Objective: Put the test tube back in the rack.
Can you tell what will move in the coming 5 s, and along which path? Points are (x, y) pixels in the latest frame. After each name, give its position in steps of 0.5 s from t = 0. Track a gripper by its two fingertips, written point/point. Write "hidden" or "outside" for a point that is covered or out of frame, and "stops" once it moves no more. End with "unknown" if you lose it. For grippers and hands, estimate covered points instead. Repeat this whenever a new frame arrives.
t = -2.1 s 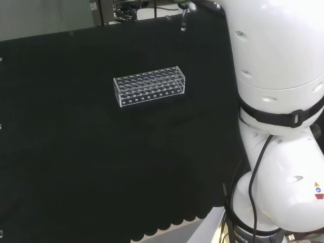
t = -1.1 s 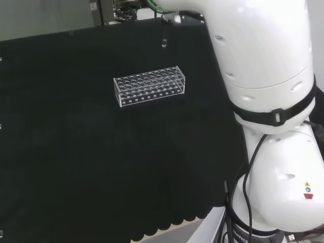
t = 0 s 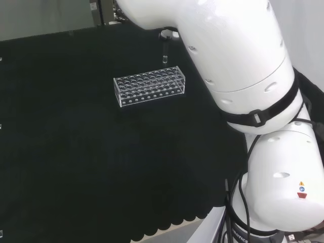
clear glass test tube: (166, 51) (166, 52) (167, 54) (168, 55) (169, 56) (168, 59) (167, 60) (168, 61) stops
robot gripper: (165, 42)/(167, 38) (166, 43)/(168, 39) (166, 45)/(168, 41) (167, 46)/(169, 43) (168, 47)/(170, 43) (167, 49)/(169, 46) (167, 51)/(169, 47) (168, 52)/(170, 48) stops

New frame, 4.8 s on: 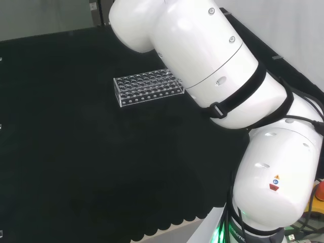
clear glass test tube: (169, 63) hidden hidden hidden hidden hidden hidden (169, 72) (170, 74) (169, 77) (168, 78)
robot gripper: (168, 54)/(170, 50) (168, 54)/(170, 51) (167, 55)/(169, 52) (167, 56)/(169, 52) (167, 57)/(170, 53) (167, 59)/(169, 55) (168, 61)/(170, 57) (169, 63)/(171, 60) (170, 65)/(172, 62) (168, 68)/(170, 64) (169, 69)/(171, 65)

